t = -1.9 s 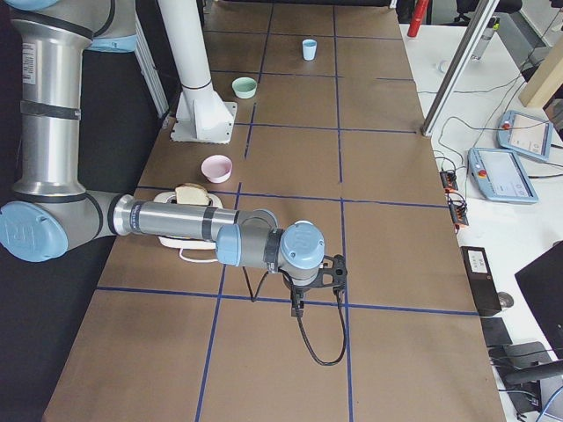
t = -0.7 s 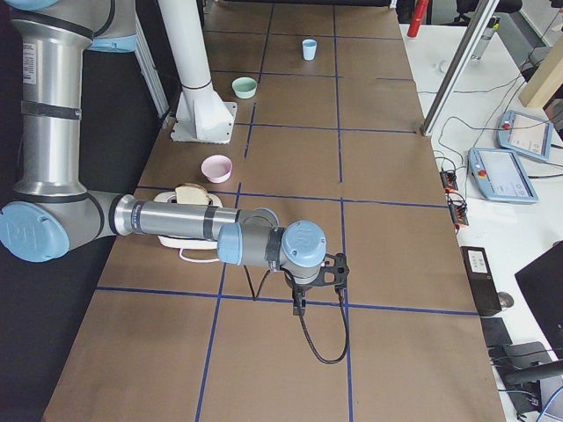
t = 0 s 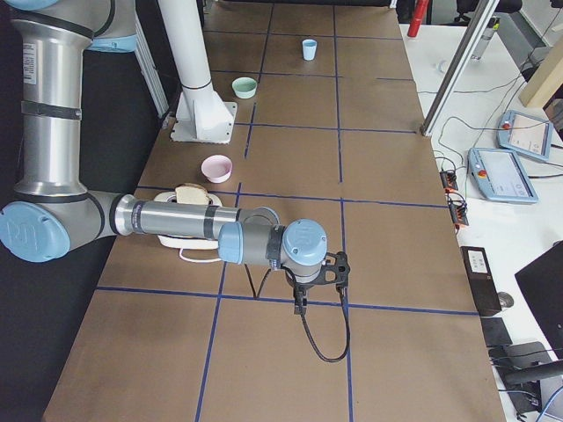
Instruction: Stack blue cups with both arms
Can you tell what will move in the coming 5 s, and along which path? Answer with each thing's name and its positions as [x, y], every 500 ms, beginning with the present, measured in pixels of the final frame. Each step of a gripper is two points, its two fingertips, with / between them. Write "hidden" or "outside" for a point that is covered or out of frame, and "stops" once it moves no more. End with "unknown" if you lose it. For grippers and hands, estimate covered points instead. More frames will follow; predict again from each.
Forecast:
light blue cup: [309, 49] [309, 49] [309, 49] [309, 49] [309, 49] [309, 49] [308, 50] [311, 52] [314, 62] [310, 86] [305, 100]
left gripper: [300, 314]/[300, 308] [301, 313]/[301, 306] [301, 312]/[301, 306] [301, 312]/[301, 306] [302, 311]/[302, 305] [302, 311]/[302, 305] [302, 311]/[302, 304] [304, 306]/[304, 300] [307, 300]/[307, 294] [309, 285]/[309, 279] [311, 264]/[311, 258]
right gripper: outside outside [314, 27]/[314, 24] [313, 32]/[313, 29] [312, 42]/[312, 39] [309, 45]/[309, 42] [308, 45]/[308, 42] [311, 46]/[311, 43] [314, 57]/[314, 54] [310, 80]/[310, 77] [305, 95]/[305, 91]

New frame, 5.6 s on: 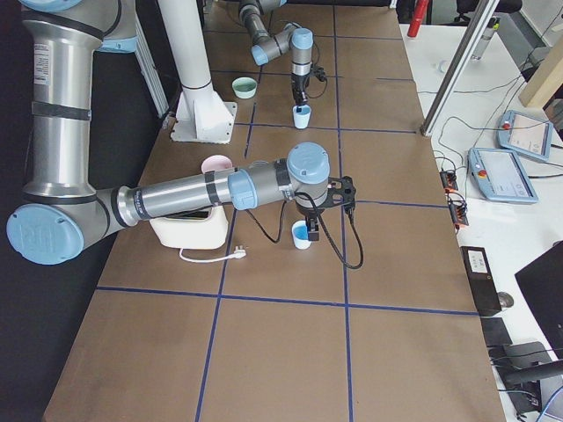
light blue cup: [302, 235] [302, 235] [302, 235] [302, 235] [303, 235] [304, 235] [307, 222] [310, 210] [316, 179] [323, 133] [313, 116]
left gripper: [313, 241]/[313, 235] [311, 240]/[311, 234] [309, 239]/[309, 232] [306, 244]/[307, 236] [303, 250]/[304, 240] [299, 257]/[302, 244] [302, 242]/[305, 231] [305, 226]/[307, 218] [312, 193]/[314, 185] [319, 144]/[321, 137] [309, 125]/[311, 119]
right gripper: [301, 112]/[301, 107] [303, 96]/[303, 92] [305, 81]/[306, 76] [306, 68]/[307, 63] [308, 55]/[308, 51] [310, 42]/[310, 39] [309, 39]/[309, 36] [308, 36]/[308, 32] [307, 30]/[307, 26] [307, 21]/[307, 17] [308, 17]/[308, 14]

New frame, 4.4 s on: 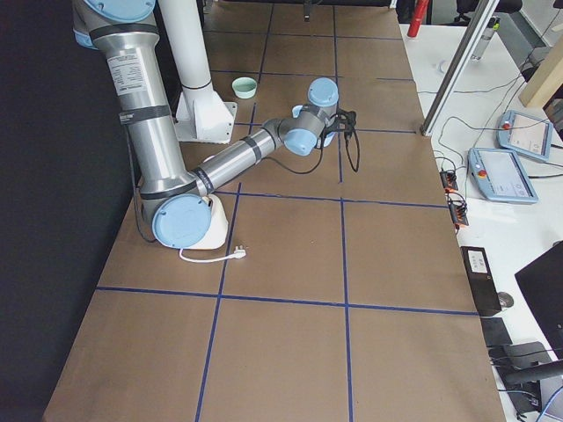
light blue cup: [325, 134] [314, 118] [304, 101] [301, 104] [300, 112] stops
left gripper: [320, 146]/[322, 139] [310, 127]/[312, 121] [300, 108]/[303, 103] [298, 105]/[301, 101] [298, 108]/[302, 105] [298, 109]/[301, 105] [303, 118]/[304, 114] [310, 154]/[311, 149] [319, 205]/[320, 200] [325, 255]/[326, 249] [309, 284]/[309, 278]
right gripper: [307, 21]/[307, 18] [308, 17]/[308, 14] [309, 13]/[309, 10] [310, 11]/[310, 9] [310, 10]/[310, 7] [311, 8]/[311, 6] outside outside outside outside outside

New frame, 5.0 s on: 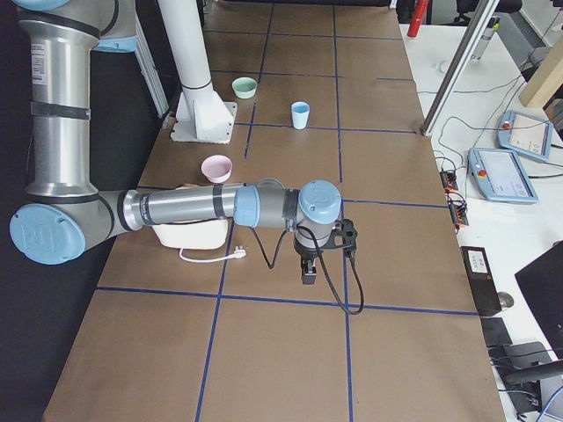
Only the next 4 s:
left gripper: [309, 284]/[309, 278] [307, 295]/[307, 289] [305, 306]/[305, 300] [304, 312]/[304, 305] [304, 314]/[304, 308] [302, 318]/[302, 312] [301, 323]/[301, 317] stops

